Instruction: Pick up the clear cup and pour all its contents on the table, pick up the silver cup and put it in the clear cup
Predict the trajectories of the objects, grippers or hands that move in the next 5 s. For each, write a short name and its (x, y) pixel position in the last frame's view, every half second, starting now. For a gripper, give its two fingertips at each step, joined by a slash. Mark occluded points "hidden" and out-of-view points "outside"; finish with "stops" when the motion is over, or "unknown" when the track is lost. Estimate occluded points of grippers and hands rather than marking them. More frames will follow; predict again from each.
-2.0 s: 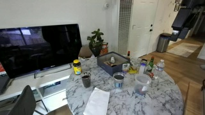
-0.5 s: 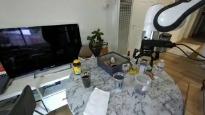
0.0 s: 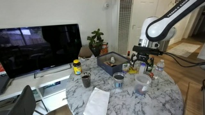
clear plastic cup: (142, 84) (142, 84) (142, 84) (142, 84) (143, 84) (145, 81) (148, 76) (150, 70) (152, 63) (152, 54) hidden
green lid: (140, 88) (140, 88) (140, 88) (140, 88) (141, 88) (143, 85) (146, 78) (149, 71) (151, 63) (152, 55) hidden
red candy packets: (141, 91) (141, 91) (141, 91) (141, 91) (141, 90) (143, 87) (146, 81) (149, 74) (151, 66) (152, 57) hidden
gripper: (146, 71)/(134, 67) (147, 75)/(135, 71) (146, 74)/(135, 70) (145, 77)/(136, 73) (142, 79)/(137, 77) (140, 77)/(139, 77) (143, 68)/(142, 68) (143, 66)/(143, 66) (144, 60)/(144, 60) (146, 51)/(145, 51) (146, 41)/(145, 41)

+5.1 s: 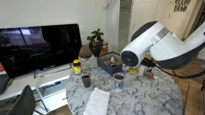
clear plastic cup: hidden hidden (158, 32) (156, 34) hidden (141, 57) (141, 65) (141, 71) (140, 77) (141, 84) (141, 86)
green lid: hidden hidden (162, 64) (163, 110) stops
gripper: (146, 38)/(146, 38) (148, 30)/(148, 30) (147, 31)/(147, 31) (143, 37)/(143, 36) (136, 47)/(136, 47) (132, 56)/(132, 55) (133, 65)/(133, 65) (137, 70)/(136, 70) (132, 76)/(132, 76) (134, 83)/(134, 83) (135, 84)/(135, 84)

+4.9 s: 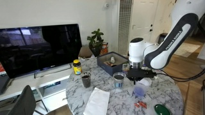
silver cup: (119, 80) (119, 80) (119, 80) (119, 80) (119, 80) (118, 80) (118, 80) (120, 72) (128, 66) (137, 62) (141, 66)
gripper: (135, 84)/(134, 84) (136, 83)/(132, 83) (137, 76)/(127, 76) (133, 72)/(122, 71) (131, 76)/(121, 75) (127, 79)/(122, 79) (123, 78)/(123, 78) (126, 70)/(125, 70) (136, 60)/(135, 59) (144, 57)/(144, 57) (147, 61)/(147, 61)

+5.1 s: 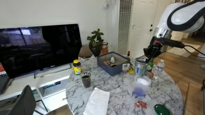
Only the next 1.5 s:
silver cup: (141, 66) (144, 73) (143, 80) (142, 84)
gripper: (147, 62)/(147, 62) (149, 68)/(149, 68) (151, 68)/(146, 69) (152, 66)/(142, 66)

